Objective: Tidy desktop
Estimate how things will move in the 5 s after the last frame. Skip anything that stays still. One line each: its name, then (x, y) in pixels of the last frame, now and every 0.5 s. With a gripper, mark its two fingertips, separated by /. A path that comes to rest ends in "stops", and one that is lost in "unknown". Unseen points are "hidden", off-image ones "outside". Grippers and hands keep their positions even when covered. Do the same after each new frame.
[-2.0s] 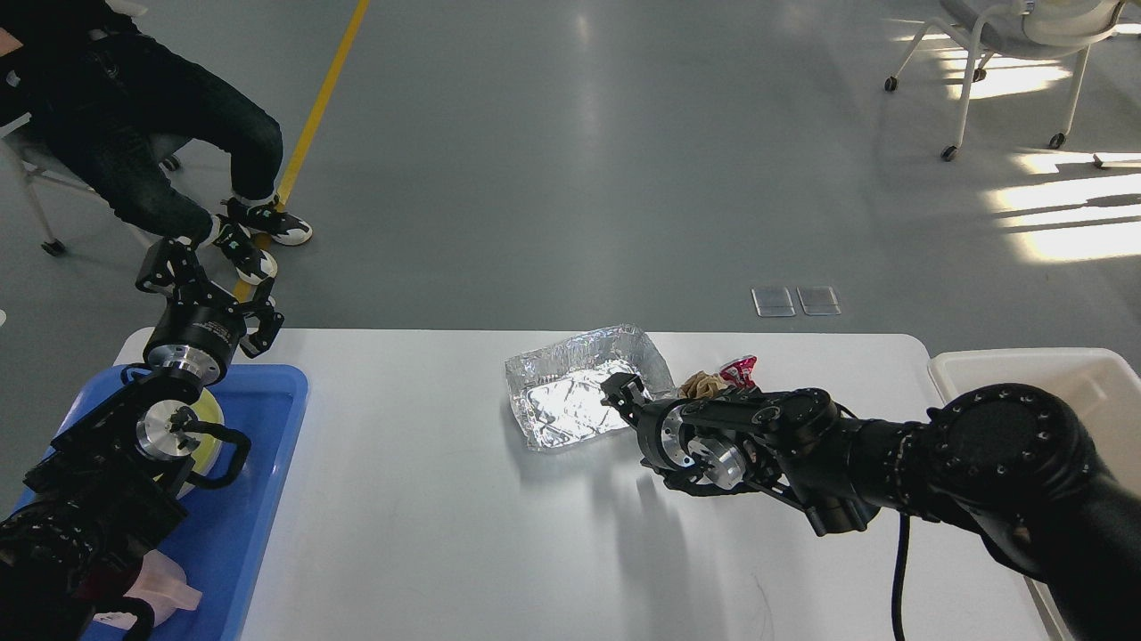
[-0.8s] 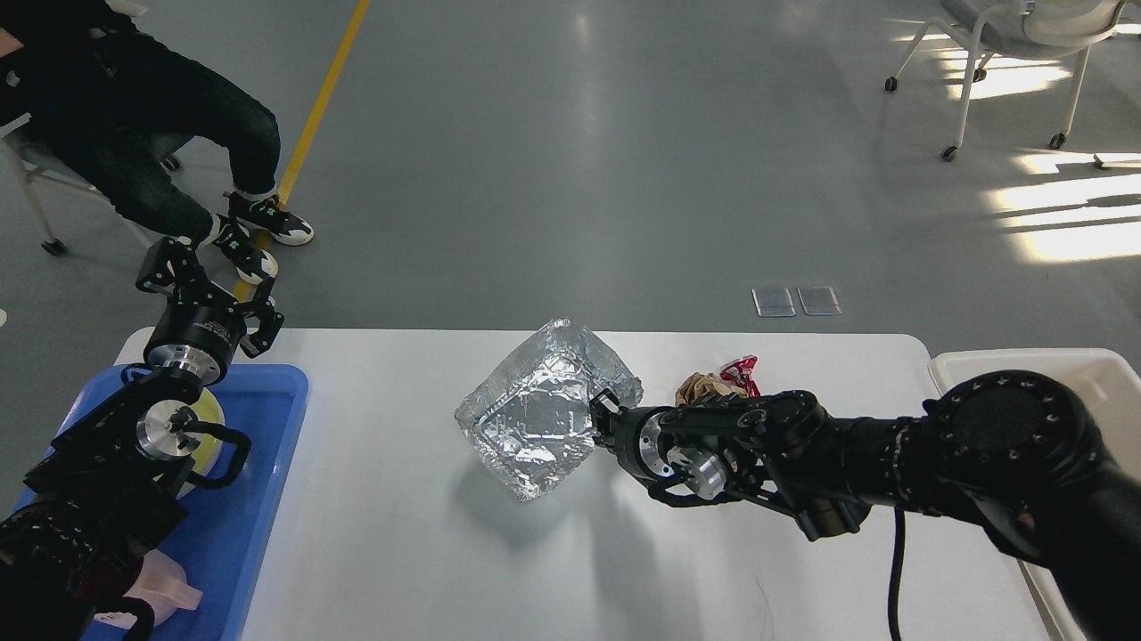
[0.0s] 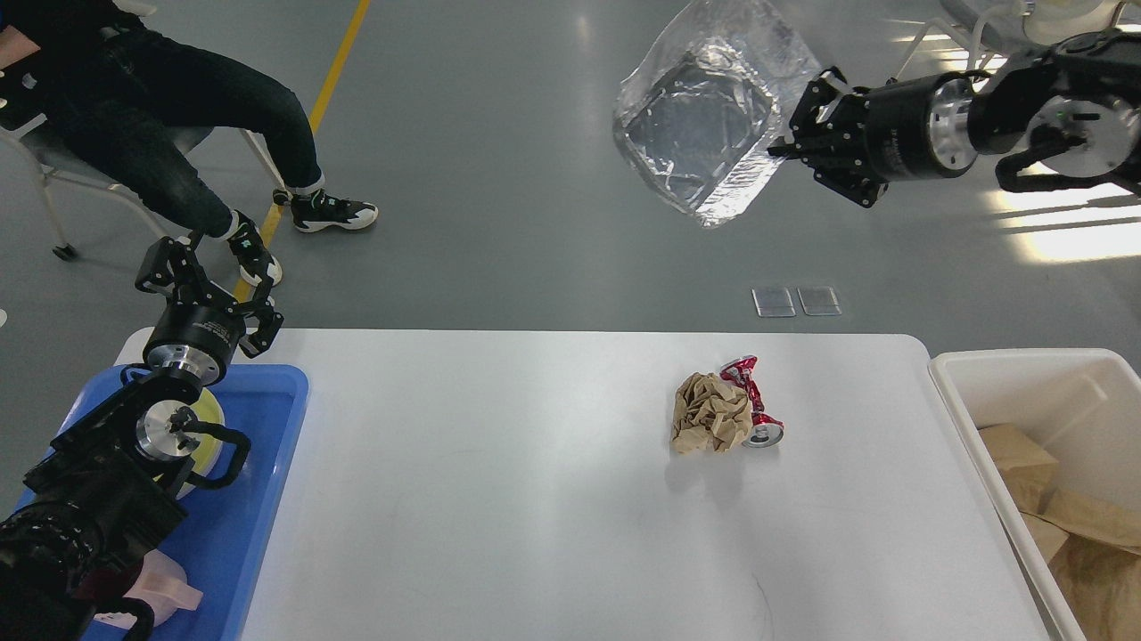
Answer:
aluminium foil tray: (715, 110) (984, 211) (1007, 324) (1029, 437) (1036, 474) stops
robot's right gripper: (767, 146)/(767, 146) (1058, 274)/(1058, 274) outside (1105, 326)/outside (845, 235)/(915, 268) (729, 305)/(818, 325) (743, 369)/(811, 399) (694, 393)/(754, 428) (714, 398)/(762, 429) (719, 399)/(764, 429) (714, 441)/(714, 441)

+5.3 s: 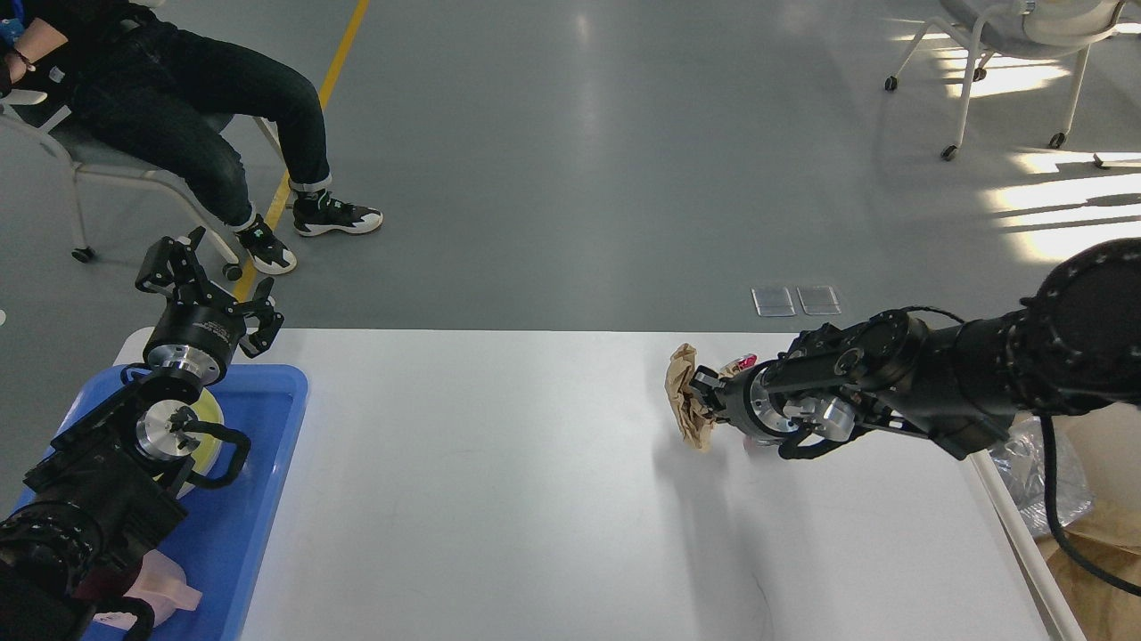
crumpled brown paper: (690, 397) (717, 236) (828, 281) (964, 422) hidden hidden hidden hidden hidden hidden hidden
robot's right gripper: (712, 422)/(712, 422) (747, 225)/(747, 225) (950, 266)/(950, 266) (1099, 409)/outside (1074, 429)/(1136, 488) (933, 242)/(1007, 275) (737, 197)/(828, 213) (749, 255)/(828, 262) (732, 358)/(799, 341) (731, 371)/(789, 359) (746, 405)/(797, 395)

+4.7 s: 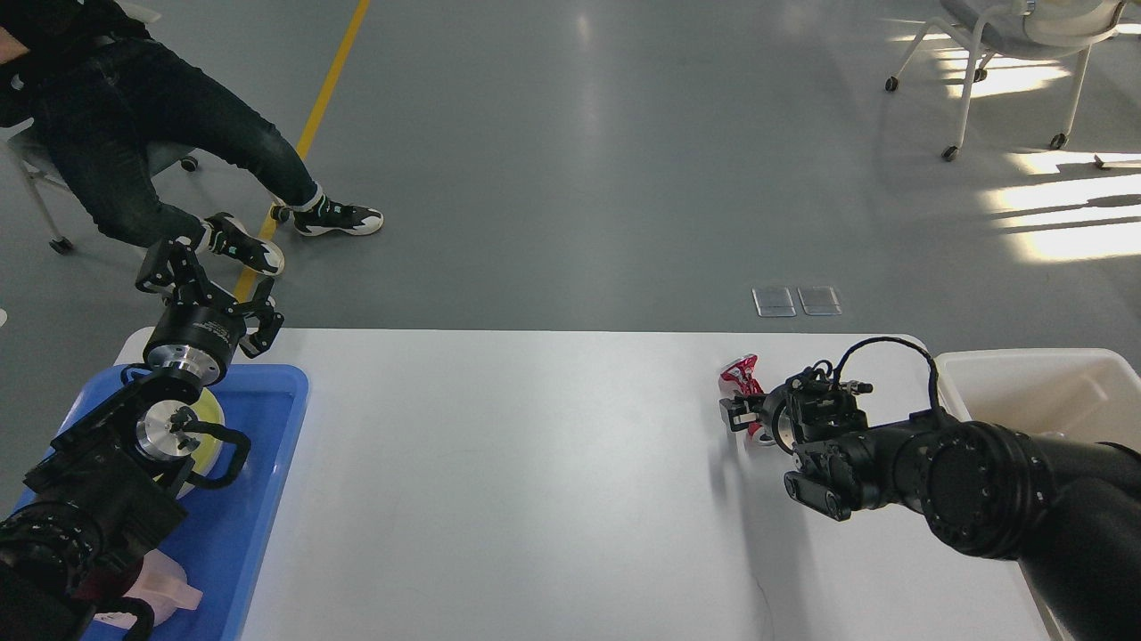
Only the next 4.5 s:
crushed red can: (754, 401) (754, 401) (754, 401) (753, 388) (801, 260) (866, 161) (1109, 262) (1085, 431) (1018, 505) (1021, 511)
robot's right gripper: (742, 391)/(797, 382) (745, 411)/(796, 401) (746, 423)/(783, 416) (757, 413)/(780, 408) (797, 304)/(824, 301) (863, 182)/(897, 183) (1106, 291)/outside (1136, 390)/outside (1091, 358)/outside (961, 179)/(931, 248)

